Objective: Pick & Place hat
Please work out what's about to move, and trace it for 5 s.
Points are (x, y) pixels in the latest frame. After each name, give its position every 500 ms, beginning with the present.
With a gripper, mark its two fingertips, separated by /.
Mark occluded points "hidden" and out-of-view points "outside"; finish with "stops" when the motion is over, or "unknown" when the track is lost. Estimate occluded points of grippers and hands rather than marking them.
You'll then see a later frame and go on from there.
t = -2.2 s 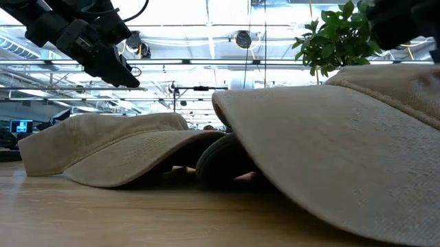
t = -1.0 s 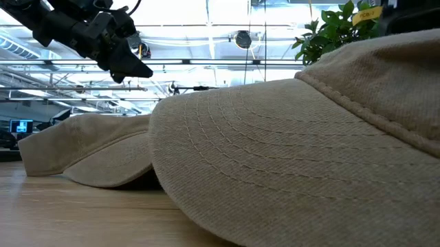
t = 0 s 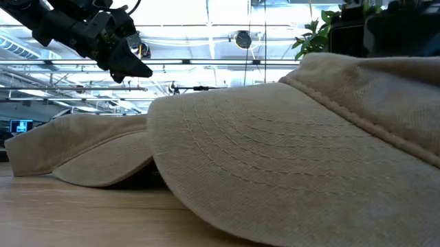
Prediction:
tan baseball cap: (318, 148) (368, 113) (289, 72) (265, 89) (255, 72) (242, 60) (228, 57) (208, 58) (193, 44) (196, 34) (198, 32)
robot's left gripper: (155, 74)/(155, 74) (162, 55)/(162, 54) (201, 32)/(201, 32) (232, 26)/(234, 21) (258, 37)/(269, 23) (261, 47)/(269, 39) (246, 43)/(246, 43) (217, 42)/(218, 41) (195, 24)/(194, 24) (198, 13)/(197, 12) (199, 15)/(199, 13)
robot's right gripper: (364, 93)/(363, 105) (346, 48)/(346, 48) (269, 21)/(269, 21) (266, 43)/(266, 43) (257, 26)/(257, 26) (253, 9)/(253, 9) (255, 15)/(253, 21) (258, 37)/(261, 44) (231, 40)/(236, 51) (214, 16)/(216, 34) (208, 11)/(208, 19)

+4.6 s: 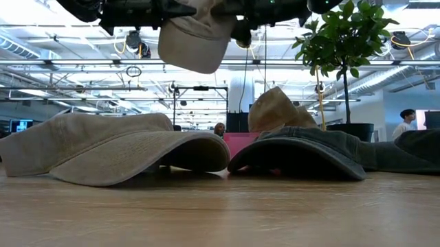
tan baseball cap: (197, 33) (198, 32) (199, 31) (207, 39) (220, 53) (232, 67) (242, 82) (245, 101) (247, 119) (249, 116) (251, 112)
robot's left gripper: (198, 13)/(198, 12) (199, 15)/(199, 12) (202, 18)/(201, 10) (194, 36)/(195, 17) (173, 49)/(176, 36) (163, 57)/(164, 56) (160, 60)/(160, 60) stops
robot's right gripper: (212, 11)/(214, 29) (208, 13)/(208, 17) (208, 18)/(208, 19) (211, 28)/(211, 29) (214, 35)/(215, 36) (222, 53)/(222, 53) (240, 67)/(240, 68) (244, 94)/(244, 94) (240, 107)/(243, 107) (249, 100)/(256, 100) (251, 101)/(262, 102)

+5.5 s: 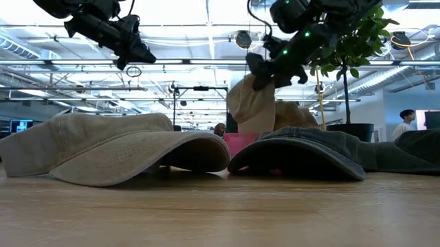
tan baseball cap: (252, 108) (256, 114) (262, 110) (263, 110) (260, 115) (257, 120) (260, 122) stops
robot's left gripper: (157, 61)/(157, 60) (158, 58)/(159, 57) (159, 58)/(159, 57) (159, 58)/(159, 57) (159, 59)/(159, 57) (158, 60)/(159, 59) (160, 59)/(160, 58) (173, 52)/(174, 52) (174, 46)/(174, 46) (162, 60)/(162, 60) (143, 81)/(143, 81)
robot's right gripper: (255, 90)/(264, 92) (260, 101)/(269, 105) (269, 97)/(275, 100) (278, 97)/(284, 99) (252, 92)/(254, 93) (259, 108)/(269, 113) (273, 79)/(287, 89) (293, 60)/(300, 69) (287, 87)/(288, 88) (274, 63)/(274, 63) (271, 58)/(271, 58)

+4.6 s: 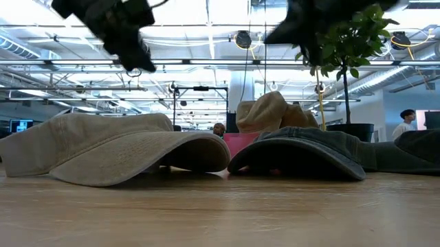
tan baseball cap: (112, 148) (112, 148) (112, 148) (112, 148) (109, 148) (95, 148) stops
dark grey baseball cap: (298, 152) (298, 152) (298, 152) (298, 152) (295, 152) (281, 148) (272, 125) (261, 98) (243, 62) (231, 53) (232, 60)
dark grey baseball cap: (406, 154) (406, 154) (406, 154) (406, 154) (403, 154) (393, 153) (391, 153) stops
robot's left gripper: (158, 70)/(158, 70) (141, 79)/(141, 79) (143, 73)/(143, 73) (144, 73)/(143, 72) (152, 64)/(152, 64) (158, 64)/(158, 63) (169, 51)/(168, 49) (179, 32)/(179, 29) (186, 27)/(182, 3) (203, 49)/(203, 17) (214, 38)/(214, 23)
robot's right gripper: (264, 47)/(264, 47) (302, 64)/(302, 64) (354, 81)/(357, 82) (372, 133)/(397, 135) (345, 144)/(374, 158) (320, 146)/(333, 158) (300, 102)/(301, 103) (267, 31)/(267, 31) (252, 0)/(252, 1) outside (251, 3)/(251, 3)

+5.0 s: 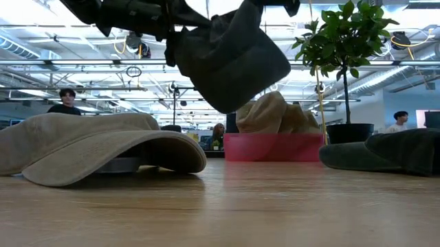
dark grey baseball cap: (232, 60) (220, 62) (169, 71) (160, 79) (163, 104) (156, 122) (153, 124) (155, 127) stops
robot's left gripper: (214, 38)/(214, 23) (210, 25)/(210, 24) (171, 33)/(171, 32) (173, 44)/(173, 44) (171, 83)/(171, 83) (152, 102)/(153, 102) (145, 107)/(145, 107) (144, 107)/(150, 105) (137, 91)/(147, 91) (152, 69)/(152, 69) (161, 84)/(161, 84)
robot's right gripper: (251, 3)/(251, 3) (260, 39)/(262, 42) (262, 66)/(267, 72) (252, 66)/(258, 77) (251, 65)/(257, 74) (251, 63)/(258, 72) (249, 57)/(256, 66) (249, 57)/(256, 67) (251, 63)/(258, 72) (252, 68)/(258, 77) (259, 76)/(263, 86)

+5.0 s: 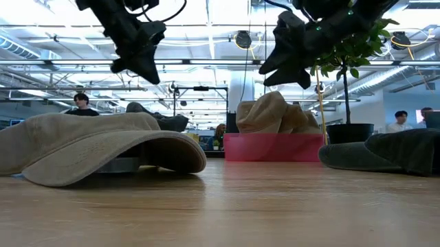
tan baseball cap: (93, 148) (93, 148) (93, 148) (93, 148) (92, 148) (91, 148) (89, 148) (82, 144) (65, 118) (102, 48) (124, 33)
robot's left gripper: (161, 84)/(161, 84) (146, 79)/(146, 79) (103, 50)/(104, 49) (101, 43)/(100, 25) (132, 61)/(144, 34) (56, 111)/(77, 100) (39, 139)/(45, 123) (40, 148)/(40, 139) (35, 87)/(34, 86) (91, 4)/(90, 4) outside
robot's right gripper: (259, 76)/(263, 86) (257, 61)/(257, 61) (217, 27)/(217, 27) (246, 71)/(246, 71) (283, 76)/(283, 76) (268, 76)/(268, 76) (261, 72)/(261, 72) (251, 64)/(251, 64) (227, 40)/(228, 42) (203, 11)/(208, 33) outside

